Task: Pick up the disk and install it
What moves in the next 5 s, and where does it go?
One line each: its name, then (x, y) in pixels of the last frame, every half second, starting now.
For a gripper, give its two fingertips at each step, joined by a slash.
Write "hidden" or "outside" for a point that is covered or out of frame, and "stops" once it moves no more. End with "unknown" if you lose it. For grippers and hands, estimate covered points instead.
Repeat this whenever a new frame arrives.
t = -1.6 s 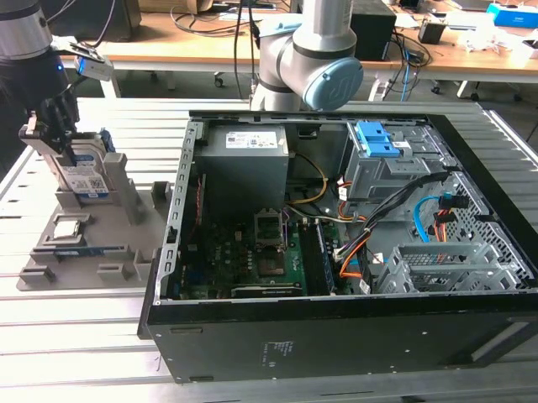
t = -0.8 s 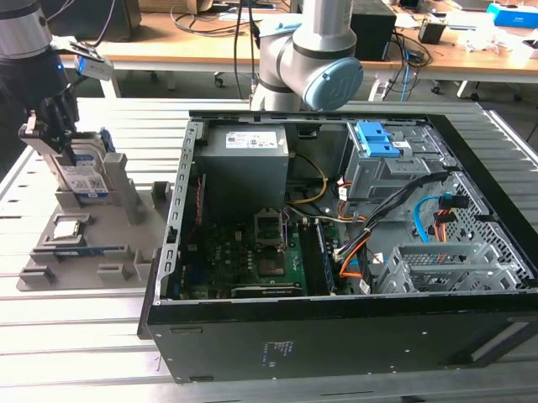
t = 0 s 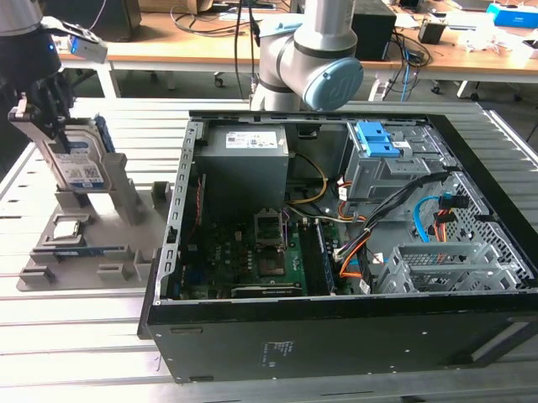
hard disk in blue caddy: (79, 157) (73, 151) (66, 144) (60, 135) (46, 107) (39, 90) (32, 70) (25, 54) (20, 42) (17, 34) (13, 25)
gripper: (71, 160)/(67, 172) (67, 152)/(62, 164) (62, 143)/(57, 155) (57, 133)/(51, 144) (45, 109)/(39, 120) (37, 92)/(30, 103) (26, 68)/(18, 79) (16, 49)/(8, 59) (11, 39)/(2, 49) (6, 28)/outside outside

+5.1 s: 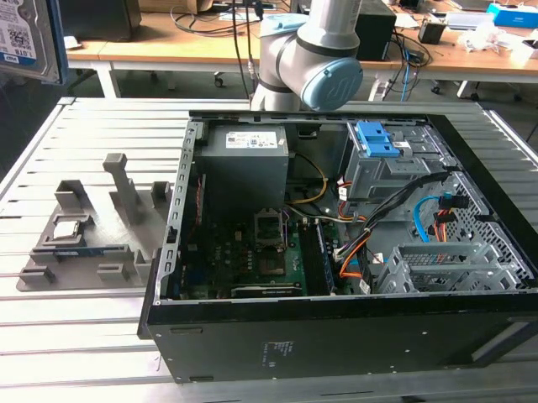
hard disk in blue caddy: (13, 23) (10, 14) (9, 10) (11, 10) (30, 10) (58, 10) (80, 10) (102, 10) (124, 10) (147, 10) (168, 10)

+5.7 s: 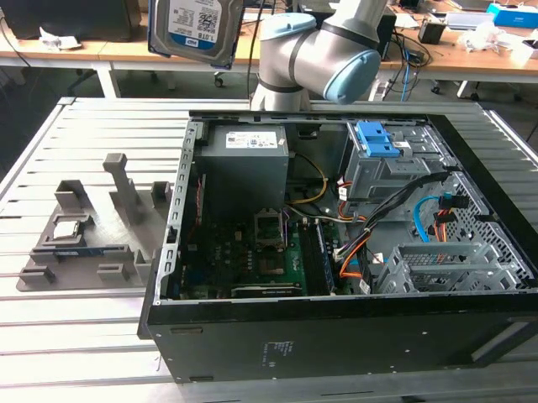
hard disk in blue caddy: (197, 10) (214, 10) (233, 10) (254, 10) (277, 10) (297, 10) (313, 10) (328, 10) (344, 11) (363, 11) (380, 11)

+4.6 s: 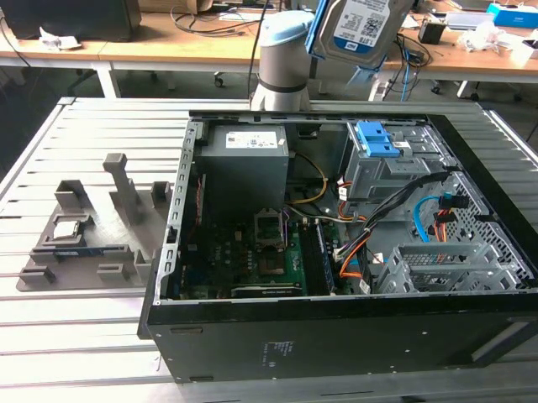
hard disk in blue caddy: (367, 11) (384, 11) (401, 12) (418, 12) (432, 13) (443, 14) (451, 16) (455, 19) (459, 22) (464, 26) (470, 30)

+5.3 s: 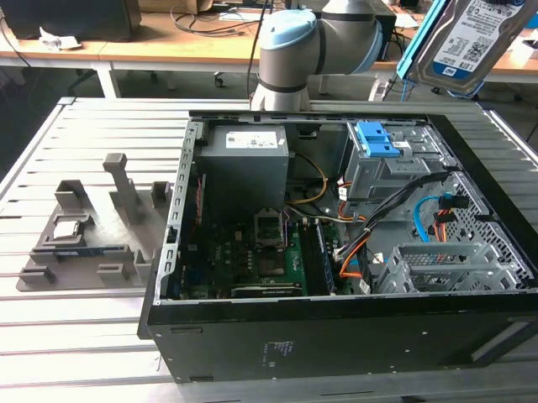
hard disk in blue caddy: (473, 33) (478, 37) (483, 40) (488, 44) (494, 49) (499, 53) (504, 58) (509, 63) (514, 68) (520, 74) (525, 81)
gripper: outside outside/(489, 1) outside/(496, 6) (488, 0)/(502, 10) (493, 4)/(508, 14) (501, 9)/(517, 20) (507, 13)/(524, 24) (514, 17)/(531, 29) (521, 21)/outside (529, 27)/outside (536, 32)/outside

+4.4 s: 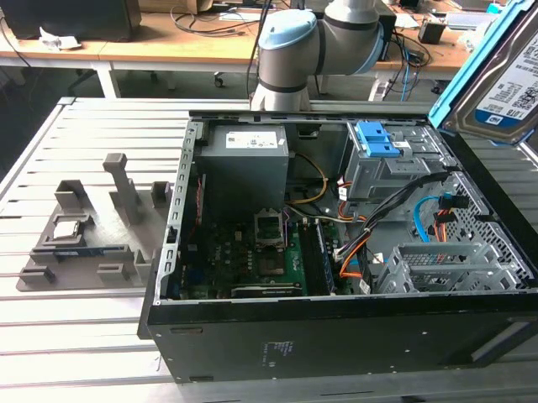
hard disk in blue caddy: (519, 73) (524, 79) (529, 88) (532, 98) (534, 107) (535, 116) (535, 124) (535, 133) (535, 141) (531, 157) (528, 169)
gripper: (526, 25)/outside (535, 31)/outside outside outside outside outside outside outside outside outside outside

